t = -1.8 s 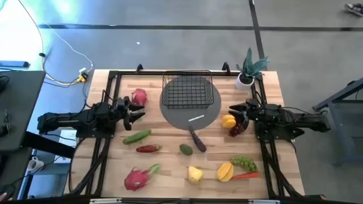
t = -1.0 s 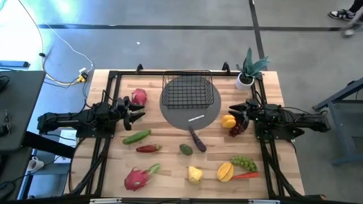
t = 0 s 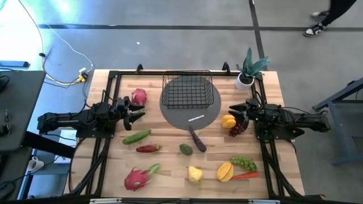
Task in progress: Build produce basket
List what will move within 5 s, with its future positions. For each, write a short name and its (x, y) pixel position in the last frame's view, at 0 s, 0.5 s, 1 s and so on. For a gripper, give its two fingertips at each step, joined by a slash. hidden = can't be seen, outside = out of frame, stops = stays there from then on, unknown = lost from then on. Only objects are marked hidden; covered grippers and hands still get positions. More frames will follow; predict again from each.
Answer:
robot's right gripper: (228, 111)/(229, 107) (228, 111)/(229, 107) (228, 111)/(229, 107) (228, 111)/(229, 108) (228, 112)/(229, 108) (227, 113)/(230, 106) (227, 112)/(235, 106) (225, 117)/(237, 113) (223, 118)/(236, 116) (221, 120)/(234, 119) (220, 121)/(229, 121)

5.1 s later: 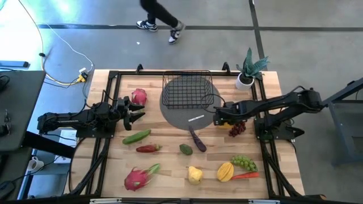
yellow bell pepper: (227, 121) (216, 118) (209, 100) (204, 96) (199, 92) (195, 88) stops
robot's right gripper: (219, 122)/(228, 121) (212, 117)/(219, 116) (206, 99)/(214, 97) (201, 82)/(209, 77) (195, 86)/(203, 81) (194, 90)/(201, 86) (194, 91)/(203, 86) (192, 89)/(204, 83) (187, 83)/(197, 74) (186, 79)/(196, 70) (184, 81)/(195, 74)

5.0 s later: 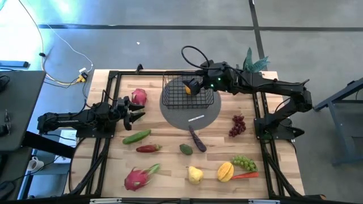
robot's left gripper: (145, 107)/(145, 113) (145, 108)/(145, 112) (143, 107)/(141, 110) (136, 103)/(134, 106) (138, 114)/(138, 117) (143, 136)/(144, 139) (141, 151)/(143, 154) (144, 158)/(146, 163) (146, 162)/(149, 167) (148, 165)/(151, 171) (150, 169)/(153, 174)
robot's right gripper: (184, 81)/(195, 74) (182, 88)/(193, 83) (181, 94)/(192, 88) (182, 96)/(193, 90) (187, 100)/(198, 93) (191, 105)/(202, 97) (192, 107)/(203, 98) stops

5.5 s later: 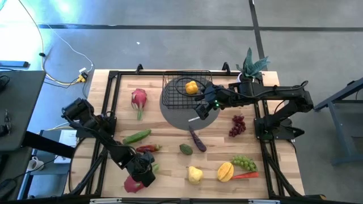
pink dragon fruit: (139, 180) (140, 181) (148, 167) (157, 144) (164, 117) (166, 97) (169, 81) (173, 81) (174, 84) stops
robot's left gripper: (150, 173)/(153, 177) (152, 175)/(153, 175) (161, 166)/(161, 166) (171, 134)/(171, 134) (174, 108)/(174, 109) (172, 80)/(172, 80) (171, 69)/(172, 69) (176, 70)/(177, 71) (178, 74)/(179, 74) stops
robot's right gripper: (194, 108)/(205, 98) (194, 108)/(205, 98) (194, 108)/(205, 98) (194, 108)/(205, 99) (194, 105)/(206, 97) (196, 91)/(210, 85) (200, 78)/(215, 73) (203, 73)/(218, 67) stops

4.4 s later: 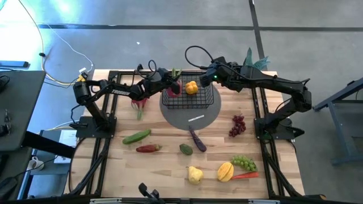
robot's left gripper: (178, 75)/(179, 75) (177, 74)/(180, 76) (176, 73)/(180, 76) (172, 65)/(176, 69) (165, 65)/(169, 69) (164, 80)/(167, 86) (165, 87)/(167, 94) (165, 87)/(167, 94) (166, 92)/(169, 98) (167, 105)/(169, 110) (166, 114)/(167, 119)
robot's right gripper: (204, 73)/(218, 67) (203, 74)/(217, 69) (202, 77)/(216, 70) (200, 82)/(213, 75) (196, 94)/(208, 88) (198, 110)/(212, 109) (206, 129)/(221, 131) (214, 151)/(229, 147) (222, 166)/(231, 152) (226, 168)/(226, 150) (230, 167)/(221, 150)

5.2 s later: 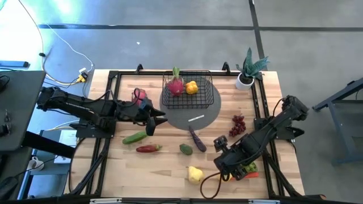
yellow star fruit: (226, 172) (226, 172) (226, 172) (226, 172) (225, 171) (223, 168) (220, 162) (203, 137) (192, 108) (193, 89) (196, 92)
robot's left gripper: (166, 114)/(167, 120) (165, 114)/(167, 120) (165, 115)/(167, 120) (165, 115)/(167, 120) (165, 115)/(167, 120) (164, 107)/(165, 114) (158, 92)/(160, 98) (156, 85)/(159, 91) (152, 76)/(156, 82) (148, 71)/(153, 75) (148, 71)/(152, 75)
robot's right gripper: (227, 169)/(218, 153) (225, 175)/(215, 160) (227, 177)/(218, 163) (230, 176)/(222, 164) (227, 173)/(224, 168) (226, 175)/(225, 168) (214, 166)/(216, 160) (196, 138)/(200, 134) (188, 105)/(192, 100) (191, 90)/(194, 86) (193, 95)/(196, 91)

